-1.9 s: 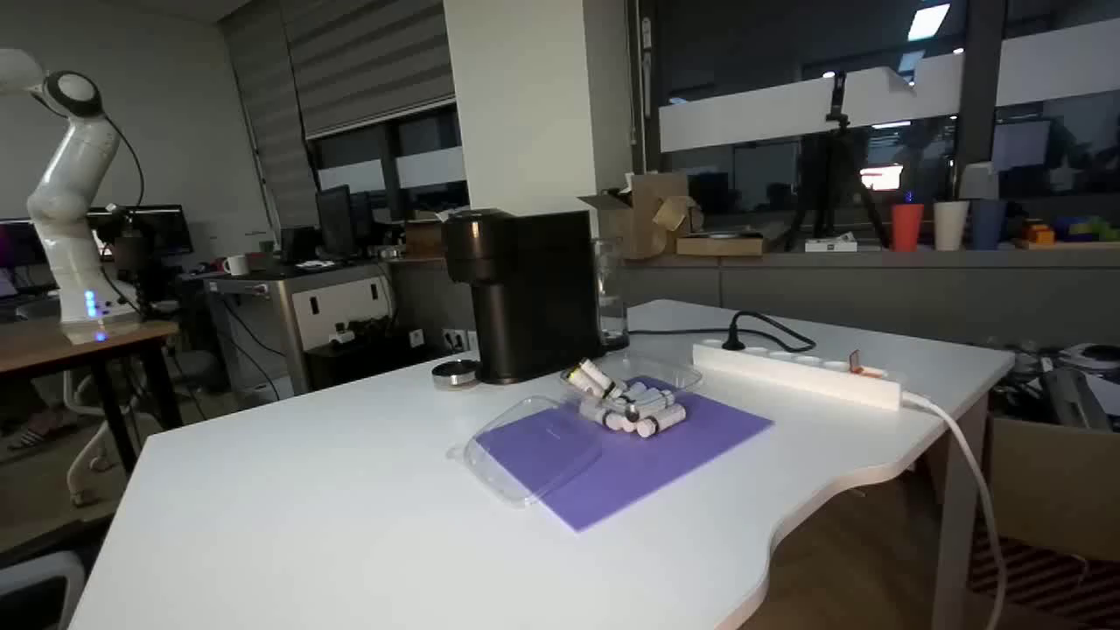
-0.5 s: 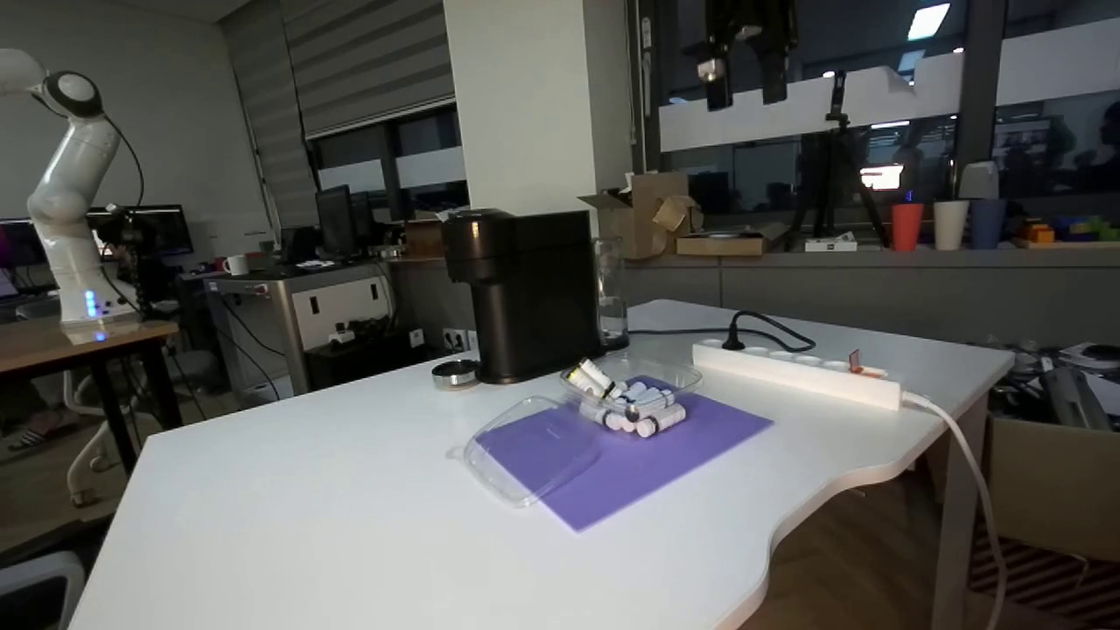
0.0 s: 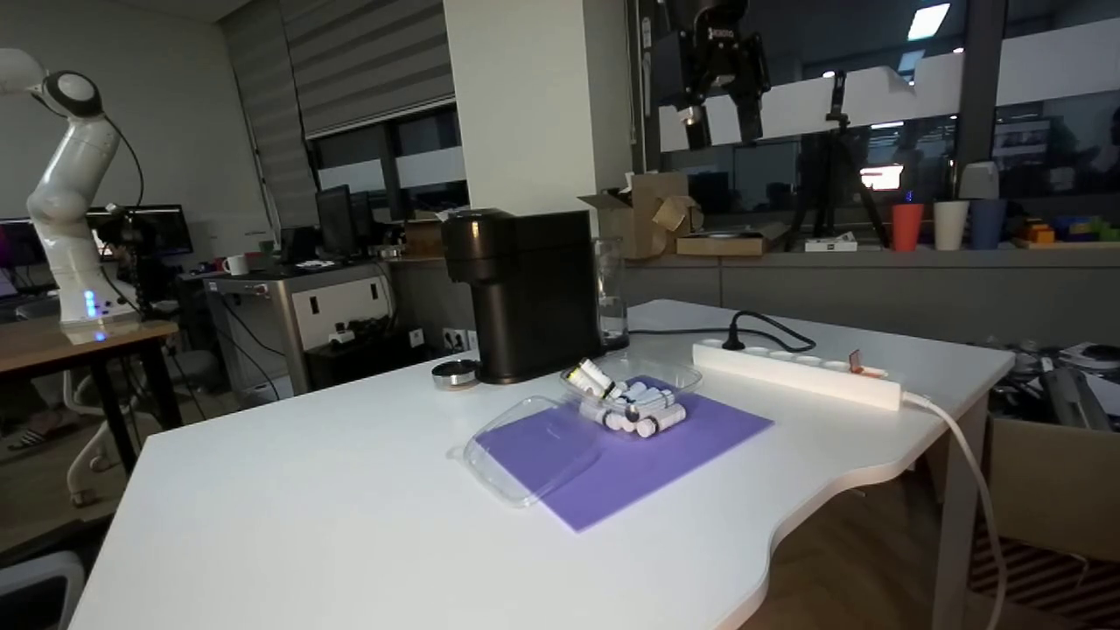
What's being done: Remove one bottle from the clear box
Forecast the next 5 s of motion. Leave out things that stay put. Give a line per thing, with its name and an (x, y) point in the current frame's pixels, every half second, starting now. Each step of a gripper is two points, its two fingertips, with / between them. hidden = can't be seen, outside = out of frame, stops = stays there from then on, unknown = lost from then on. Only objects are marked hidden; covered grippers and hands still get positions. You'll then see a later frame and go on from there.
gripper: (748, 139)/(702, 148) (750, 133)/(704, 141) (730, 140)/(687, 150) (664, 200)/(633, 212) (606, 274)/(581, 292) (616, 317)/(589, 339) (619, 334)/(591, 356) (619, 341)/(590, 364) (616, 345)/(587, 368) (610, 342)/(583, 367) (614, 351)/(594, 370)

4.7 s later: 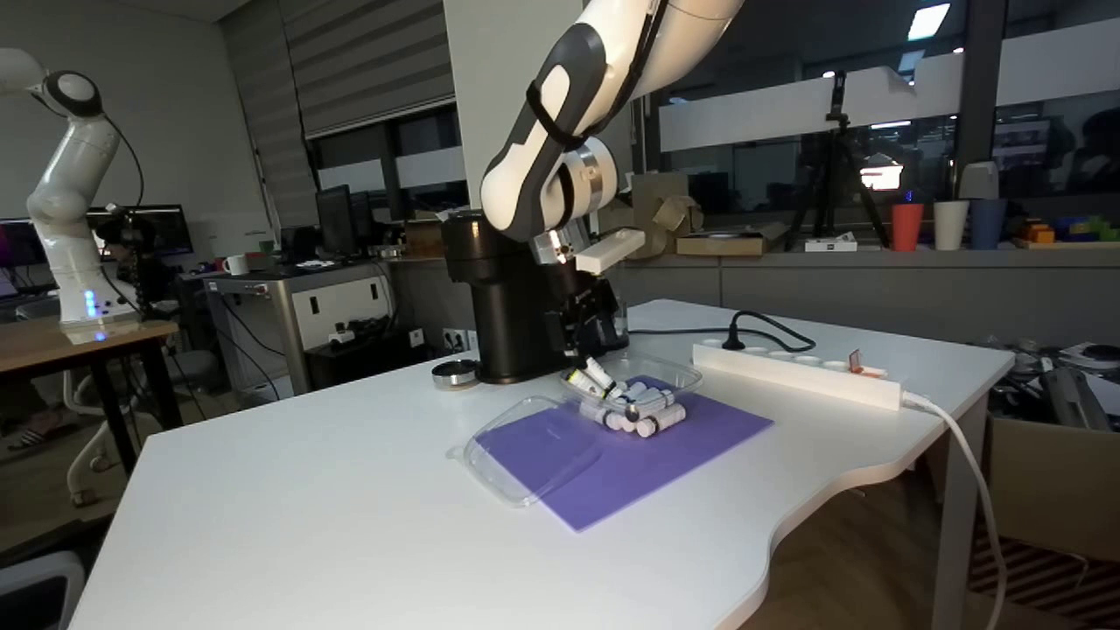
small white bottle: (600, 374) (602, 374) (603, 373) (607, 374) (606, 374) (607, 373) (605, 353) (605, 273) (687, 277) (731, 317) (743, 339)
gripper: (611, 342)/(583, 367) (616, 355)/(599, 369) (611, 363)/(609, 364) (615, 359)/(600, 371) (615, 350)/(587, 370) (606, 361)/(595, 370) (596, 345)/(587, 351) (596, 263)/(586, 269) (688, 261)/(676, 264) (728, 310)/(715, 314) (741, 335)/(729, 340)

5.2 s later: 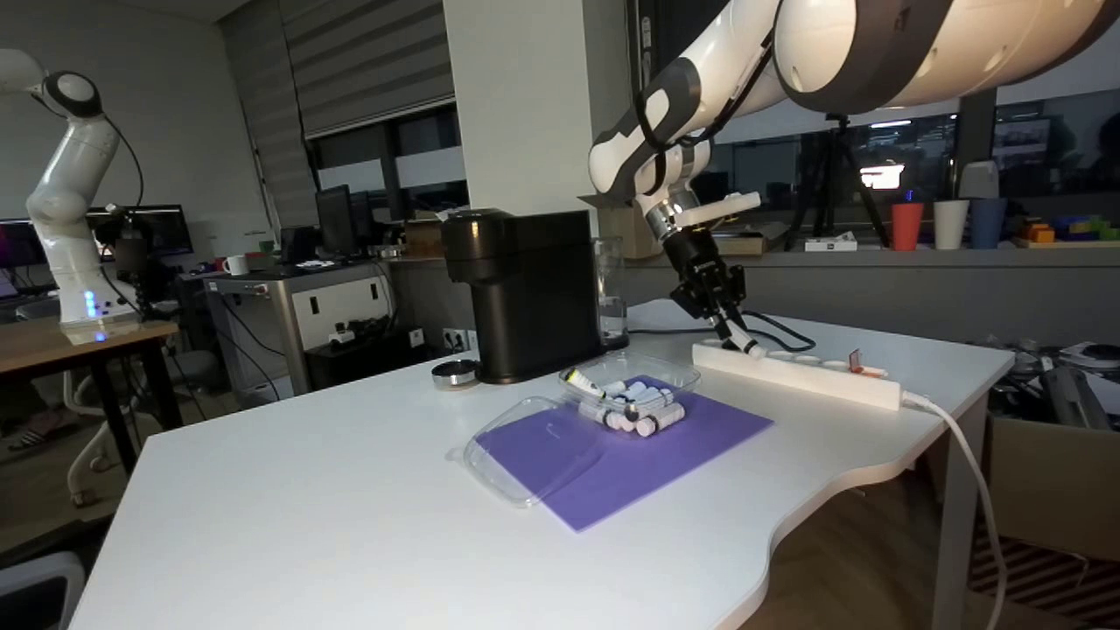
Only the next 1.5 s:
small white bottle: (744, 340) (758, 363) (778, 388) (762, 386)
gripper: (740, 332)/(728, 338) (751, 351)/(739, 357) (773, 383)/(762, 390) (754, 382)/(743, 389)

